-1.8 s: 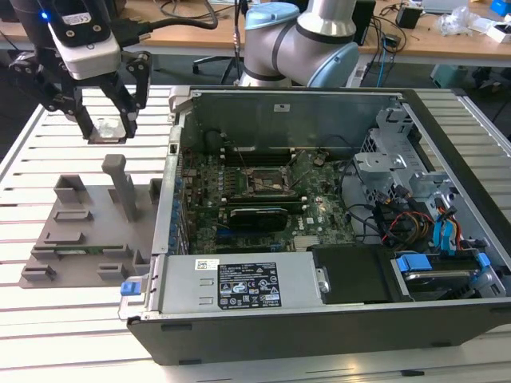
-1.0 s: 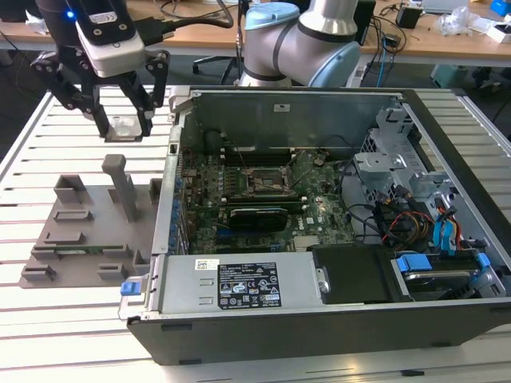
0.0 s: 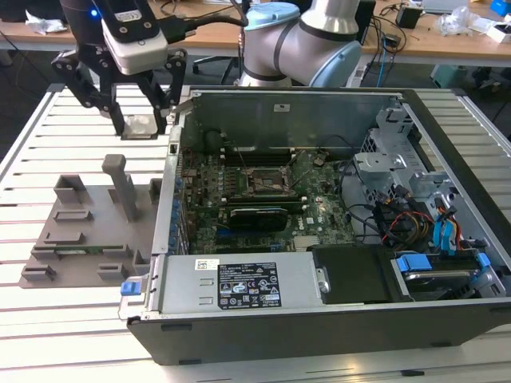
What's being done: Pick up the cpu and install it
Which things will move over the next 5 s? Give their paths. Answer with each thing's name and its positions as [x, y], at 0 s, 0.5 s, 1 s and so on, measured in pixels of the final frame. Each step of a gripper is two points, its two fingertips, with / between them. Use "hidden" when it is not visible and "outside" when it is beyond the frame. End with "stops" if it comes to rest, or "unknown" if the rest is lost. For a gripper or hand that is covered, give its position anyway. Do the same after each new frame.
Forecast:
silver square CPU: [140, 127] [147, 126] [155, 124] [164, 121] [177, 118] [193, 117] [204, 117] [232, 117] [252, 117] [258, 117] [264, 118]
gripper: [168, 145]/[135, 146] [174, 144]/[141, 145] [180, 141]/[148, 143] [189, 138]/[157, 139] [200, 135]/[168, 136] [213, 134]/[182, 135] [227, 133]/[197, 134] [253, 133]/[223, 134] [268, 132]/[238, 133] [273, 132]/[243, 133] [279, 132]/[249, 133]

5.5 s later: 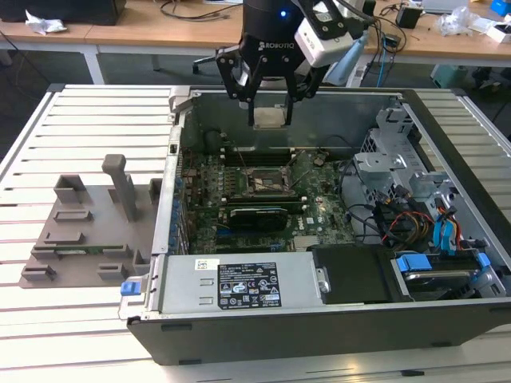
silver square CPU: [269, 118] [274, 121] [278, 123] [284, 126] [289, 128] [293, 131] [295, 134] [294, 136] stops
gripper: [283, 133]/[254, 134] [286, 135]/[257, 136] [290, 137]/[261, 138] [296, 139]/[267, 140] [300, 141]/[272, 142] [304, 143]/[276, 144] [306, 147]/[278, 148] [304, 149]/[277, 150] stops

